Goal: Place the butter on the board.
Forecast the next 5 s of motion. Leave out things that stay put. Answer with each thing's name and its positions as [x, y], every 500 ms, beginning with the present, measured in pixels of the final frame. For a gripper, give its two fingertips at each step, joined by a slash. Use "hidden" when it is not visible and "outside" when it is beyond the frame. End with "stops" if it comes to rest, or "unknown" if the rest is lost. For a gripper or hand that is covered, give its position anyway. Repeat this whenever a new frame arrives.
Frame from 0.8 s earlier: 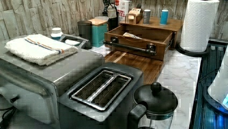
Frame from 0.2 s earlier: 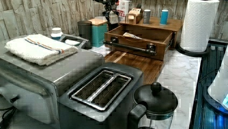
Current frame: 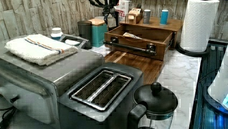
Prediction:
pale stick of butter: [112, 21] [119, 39] [126, 60] hidden hidden hidden hidden hidden hidden hidden hidden
black robot gripper: [108, 20]/[115, 19] [115, 37]/[123, 36] [121, 58]/[130, 57] [123, 68]/[131, 68] [115, 68]/[123, 69] [115, 71]/[123, 72] [122, 78]/[130, 78] [112, 74]/[141, 78] [111, 73]/[141, 77] [111, 73]/[141, 76] [110, 72]/[140, 75]

